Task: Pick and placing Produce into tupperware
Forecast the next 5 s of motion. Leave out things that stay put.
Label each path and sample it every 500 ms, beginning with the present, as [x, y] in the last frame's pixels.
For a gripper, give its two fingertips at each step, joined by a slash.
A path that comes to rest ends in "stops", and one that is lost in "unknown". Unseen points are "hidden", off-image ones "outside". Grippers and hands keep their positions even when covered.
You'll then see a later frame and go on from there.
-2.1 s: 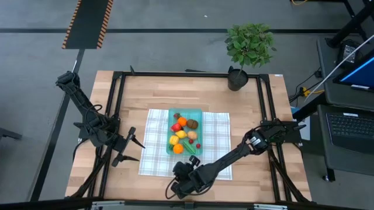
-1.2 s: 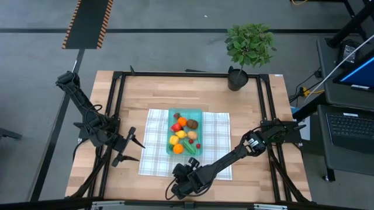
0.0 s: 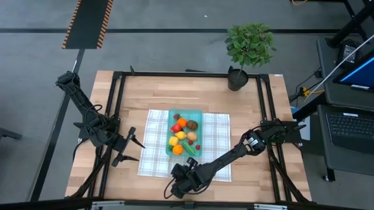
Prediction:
robot's right gripper: [178, 177]/[180, 174] [174, 177]/[177, 171] [173, 174]/[176, 168] [176, 171]/[178, 167] [177, 170]/[177, 170] [174, 169]/[174, 169] [174, 161]/[174, 161] [175, 159]/[175, 159] [159, 178]/[159, 178] [161, 176]/[161, 176] [183, 158]/[183, 158]

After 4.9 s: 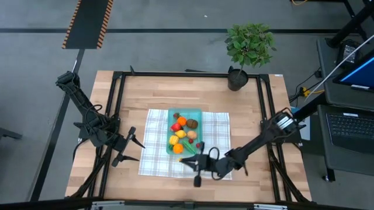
small yellow banana: [182, 160] [183, 153] [185, 146] [186, 139] [188, 141] [190, 142] stops
robot's left gripper: [145, 149]/[140, 160] [145, 149]/[140, 160] [145, 149]/[140, 160] [145, 149]/[140, 160] [145, 149]/[140, 160] [145, 149]/[140, 160] [145, 149]/[140, 160] [149, 145]/[144, 157] [154, 131]/[150, 143] [152, 118]/[150, 129] [152, 118]/[150, 130]
robot's right gripper: [179, 161]/[179, 161] [192, 142]/[192, 142] [191, 140]/[191, 140] [184, 139]/[184, 139] [188, 138]/[188, 138] [188, 140]/[188, 139] [187, 142]/[189, 138] [184, 147]/[185, 142] [190, 144]/[190, 142] [209, 128]/[209, 126] [211, 124]/[212, 122]

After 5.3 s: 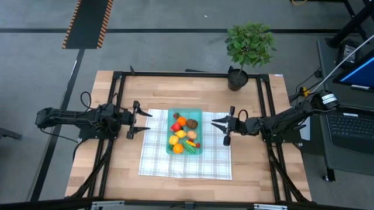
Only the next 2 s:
robot's right gripper: [211, 123]/[212, 121] [212, 123]/[212, 121] [230, 121]/[230, 119] [236, 120]/[236, 117] [234, 112]/[235, 110]

